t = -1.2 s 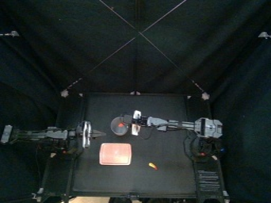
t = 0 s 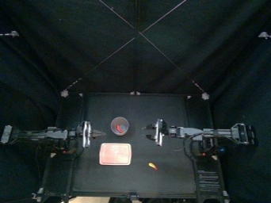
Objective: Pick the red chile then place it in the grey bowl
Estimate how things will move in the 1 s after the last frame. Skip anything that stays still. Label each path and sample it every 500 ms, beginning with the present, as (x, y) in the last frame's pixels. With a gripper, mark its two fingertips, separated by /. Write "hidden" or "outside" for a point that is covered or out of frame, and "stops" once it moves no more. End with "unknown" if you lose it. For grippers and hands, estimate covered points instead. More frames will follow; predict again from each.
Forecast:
right gripper: (142, 129)/(146, 136) (159, 129)/(159, 136) (163, 129)/(163, 136)

